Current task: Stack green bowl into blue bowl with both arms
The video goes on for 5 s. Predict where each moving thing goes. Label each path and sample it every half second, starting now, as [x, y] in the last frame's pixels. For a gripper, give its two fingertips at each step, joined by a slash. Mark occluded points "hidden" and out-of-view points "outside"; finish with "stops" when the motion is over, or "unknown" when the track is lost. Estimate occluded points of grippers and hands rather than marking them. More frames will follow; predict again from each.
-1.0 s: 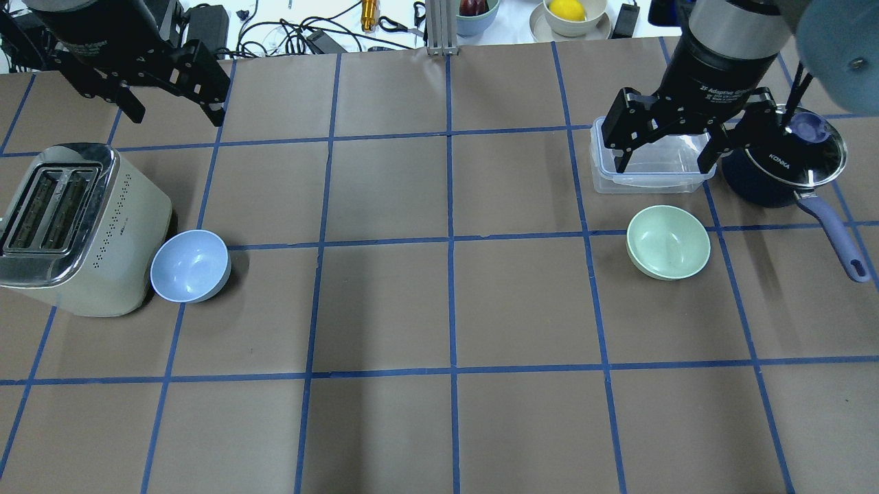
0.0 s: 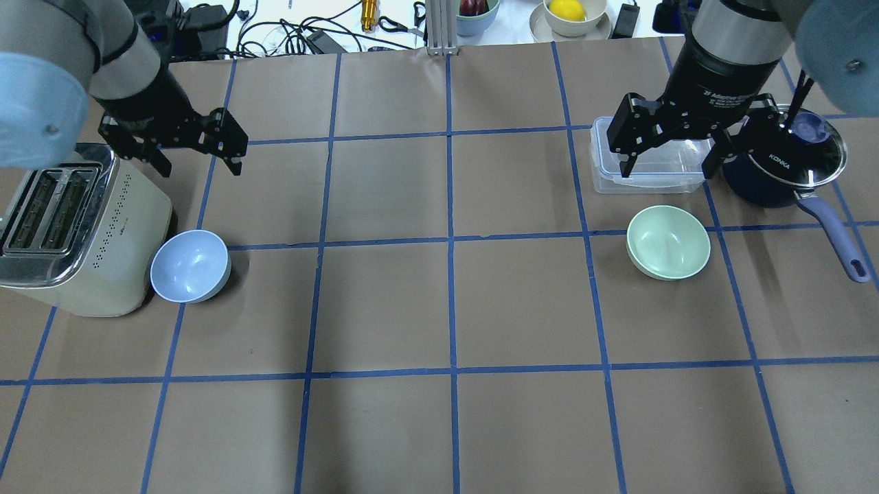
blue bowl: [190, 266] [190, 266] [190, 266] [196, 269] [245, 235] [346, 222] [423, 224] [443, 220] [449, 216] stops
green bowl: [668, 243] [668, 243] [668, 243] [668, 243] [668, 251] [680, 251] [699, 223] [699, 218] [650, 209] [551, 199] [486, 199]
robot's left gripper: [174, 194]/[235, 190] [191, 258]/[244, 250] [210, 275]/[256, 268] [237, 270]/[242, 269] [279, 231]/[282, 231] [395, 217]/[397, 216] [462, 213]/[464, 212] [470, 208]/[487, 206] [346, 152]/[398, 153] [220, 139]/[283, 138] [179, 138]/[250, 139]
robot's right gripper: [640, 173]/[714, 177] [700, 196]/[764, 200] [691, 227]/[745, 227] [678, 255]/[726, 255] [686, 270]/[707, 269] [709, 261]/[712, 260] [734, 224]/[737, 224] [726, 223]/[729, 223] [689, 217]/[692, 217] [588, 206]/[591, 206] [504, 215]/[507, 215]

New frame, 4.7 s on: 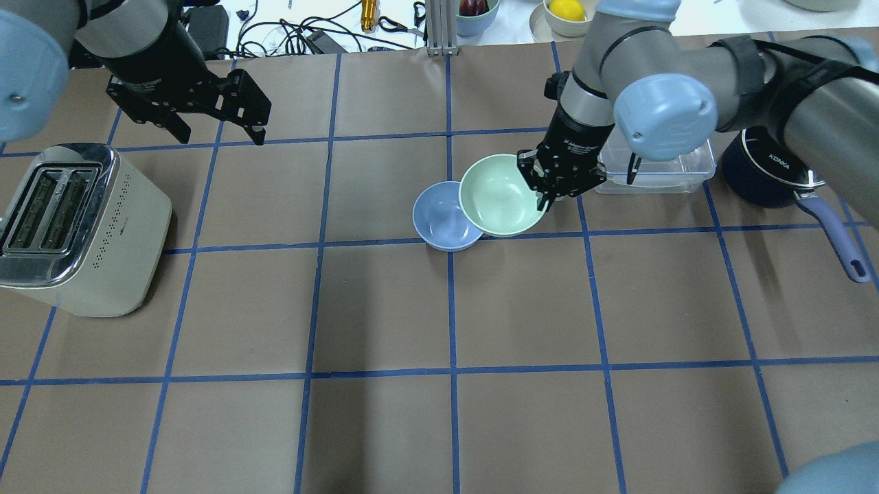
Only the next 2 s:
green bowl: [501, 195] [475, 202] [448, 209] stops
robot's left gripper: [194, 139]/[262, 140] [175, 138]/[246, 139] stops
robot's right gripper: [545, 207]/[547, 208] [490, 219]/[492, 219] [483, 219]/[486, 219] [473, 200]/[501, 205] [515, 176]/[573, 182]

